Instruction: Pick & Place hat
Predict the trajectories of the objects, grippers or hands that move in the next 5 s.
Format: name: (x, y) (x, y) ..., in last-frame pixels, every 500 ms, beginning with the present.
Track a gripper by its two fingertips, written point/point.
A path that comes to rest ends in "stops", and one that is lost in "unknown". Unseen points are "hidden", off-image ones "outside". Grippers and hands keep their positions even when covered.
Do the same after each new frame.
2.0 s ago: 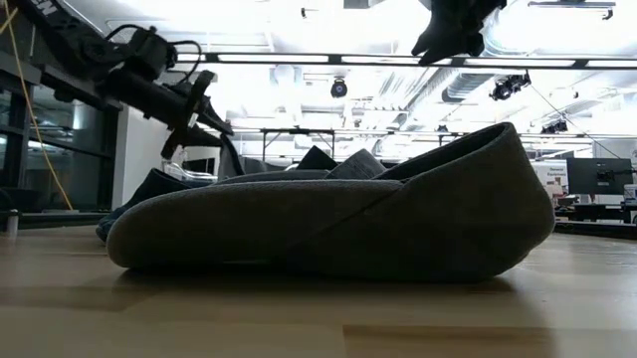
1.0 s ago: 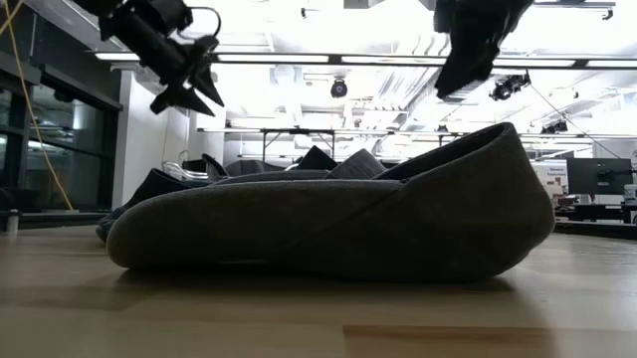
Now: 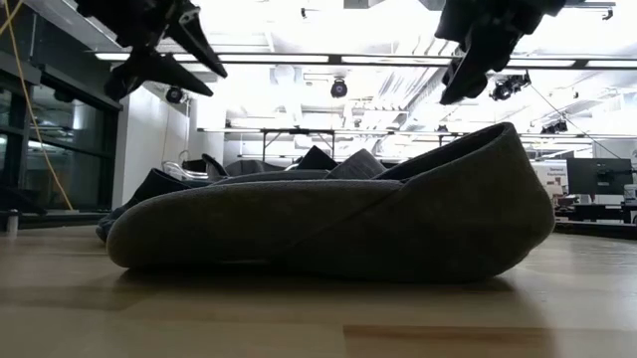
grey cap: (338, 217) (338, 217) (338, 217) (338, 217) (338, 217) (338, 217) (338, 216) (339, 204) (341, 153) (331, 110) (320, 67)
robot's left gripper: (214, 92)/(226, 75) (223, 147)/(240, 125) (232, 164)/(238, 148) (242, 173)/(241, 161) (240, 190)/(234, 174) (232, 203)/(224, 181) (227, 196)/(225, 189) (221, 182)/(221, 181) (239, 114)/(239, 113) (251, 73)/(251, 72) (260, 43)/(260, 43)
robot's right gripper: (450, 89)/(441, 103) (460, 83)/(448, 97) (474, 84)/(458, 99) (475, 96)/(463, 110) (477, 97)/(466, 110) (477, 97)/(466, 109) (477, 97)/(466, 109) (477, 97)/(466, 109) (500, 99)/(489, 112) (470, 57)/(460, 72) (428, 20)/(425, 41)

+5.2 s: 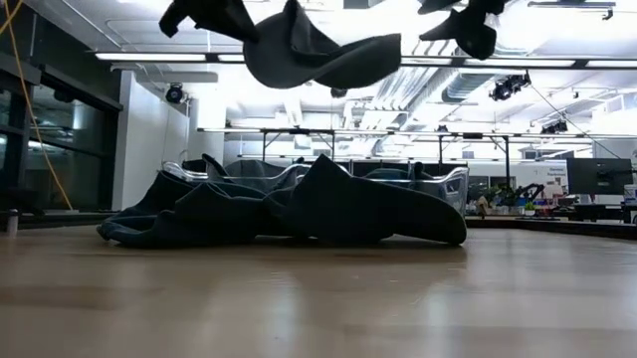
grey cap: (316, 50) (311, 37) (309, 28) (317, 31) (327, 30) (330, 30) (333, 30) (333, 30) (333, 32) (324, 48) (313, 68)
robot's left gripper: (257, 39)/(257, 39) (255, 22)/(256, 22) (256, 19)/(256, 19) (262, 20)/(263, 20) (269, 20)/(269, 20) (271, 20)/(271, 20) (272, 20)/(272, 20) (272, 20)/(272, 20) (271, 21)/(274, 19) (266, 22)/(279, 12) (229, 18)/(248, 10)
robot's right gripper: (418, 14)/(419, 37) (404, 2)/(408, 30) (383, 3)/(388, 31) (394, 2)/(394, 30) outside/(386, 24) (378, 21)/(373, 38) (360, 40)/(355, 56) (347, 42)/(344, 52) (346, 53)/(346, 53) (356, 62)/(356, 62) (359, 66)/(359, 66)

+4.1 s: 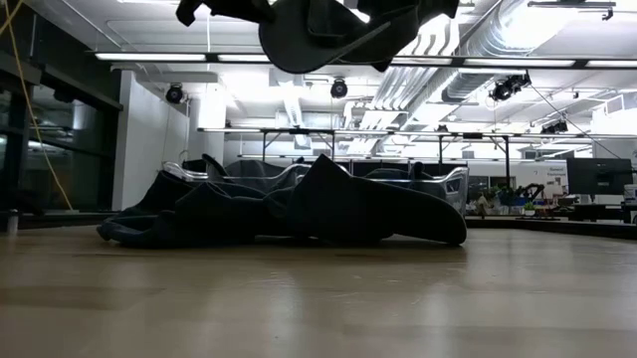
grey cap: (332, 33) (322, 52) (311, 72) (301, 92) (285, 93) (285, 86) (287, 78) (288, 66) (293, 63) (284, 78) (263, 106)
robot's left gripper: (271, 21)/(274, 19) (260, 18)/(276, 6) (225, 25)/(245, 19) (206, 35)/(222, 36) (240, 34)/(249, 36) (256, 51)/(264, 56) (261, 62)/(271, 70) (252, 62)/(264, 72) (265, 66)/(265, 66) (250, 87)/(250, 87) (220, 111)/(220, 111)
robot's right gripper: (347, 54)/(347, 55) (358, 63)/(358, 63) (353, 62)/(353, 62) (297, 59)/(297, 59) (281, 53)/(281, 53) (288, 55)/(288, 55) (287, 48)/(287, 48) (295, 28)/(295, 28) (295, 29)/(295, 29) (305, 20)/(306, 35) (351, 22)/(354, 37)

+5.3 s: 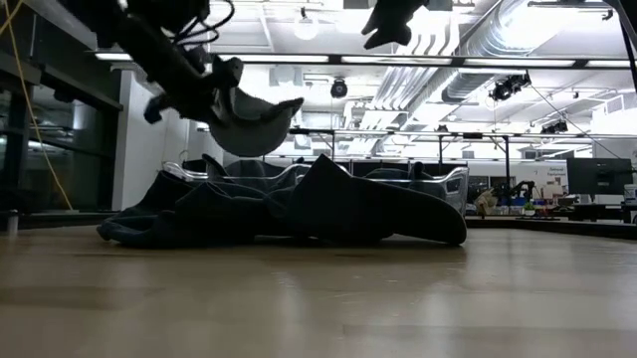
grey cap: (251, 122) (254, 150) (257, 164) stops
robot's left gripper: (227, 124)/(227, 123) (230, 147)/(230, 147) (233, 166)/(234, 166) (231, 168)/(237, 165) (222, 159)/(228, 156) (218, 131)/(223, 129) (220, 98)/(224, 94) (229, 84)/(231, 78) (224, 75)/(227, 68) (257, 79)/(261, 69) (316, 106)/(322, 95)
robot's right gripper: (363, 32)/(365, 46) (364, 33)/(366, 47) (364, 33)/(366, 46) (364, 33)/(366, 47) (364, 34)/(366, 47) (365, 33)/(367, 47) (360, 44)/(360, 60) (362, 92)/(358, 107) (409, 105)/(399, 122) (445, 140)/(439, 159) (436, 181)/(446, 198)

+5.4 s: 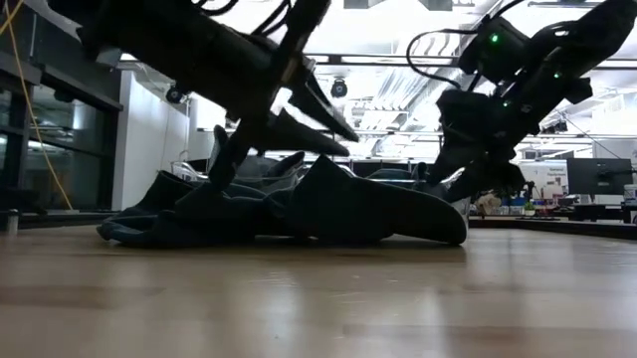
dark blue cap: (358, 207) (358, 208) (357, 215) (358, 214) (358, 214) (362, 210) (379, 176) (402, 79) (410, 42) (412, 42) (400, 46)
robot's left gripper: (344, 148)/(352, 137) (341, 155)/(349, 144) (323, 181)/(332, 172) (312, 197)/(321, 188) (304, 207)/(314, 198) (325, 174)/(334, 163) (329, 86)/(336, 75) (333, 66)/(339, 56) (353, 50)/(357, 39) (344, 55)/(355, 18) (336, 59)/(348, 23)
robot's right gripper: (428, 185)/(442, 201) (422, 204)/(436, 219) (418, 202)/(434, 216) (405, 208)/(417, 229) (411, 202)/(417, 218) (418, 211)/(418, 211) (443, 167)/(443, 167) (453, 80)/(453, 81) (452, 49)/(452, 49) (450, 50)/(450, 50) (435, 54)/(435, 54)

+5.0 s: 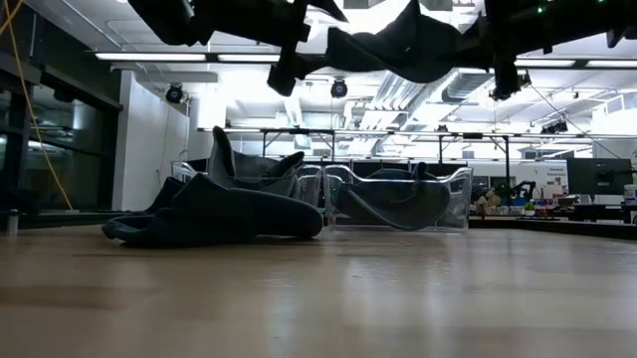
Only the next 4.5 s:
dark blue cap: (400, 46) (388, 48) (380, 52) (382, 52) (394, 56) (394, 63) (396, 64) (401, 57) (404, 55) (406, 54)
robot's left gripper: (336, 59)/(348, 23) (328, 64)/(341, 29) (328, 62)/(332, 52) (330, 58)/(331, 56) (338, 54)/(339, 52) (342, 54)/(343, 52) (348, 41)/(350, 40) (361, 30)/(362, 29) (365, 27)/(366, 26) (367, 25)/(368, 25)
robot's right gripper: (435, 54)/(435, 54) (418, 62)/(418, 62) (416, 58)/(416, 58) (415, 52)/(416, 57) (439, 35)/(439, 58) outside/(458, 20) outside/(440, 3) (414, 6)/(423, 29) (399, 39)/(409, 58) (394, 51)/(400, 62)

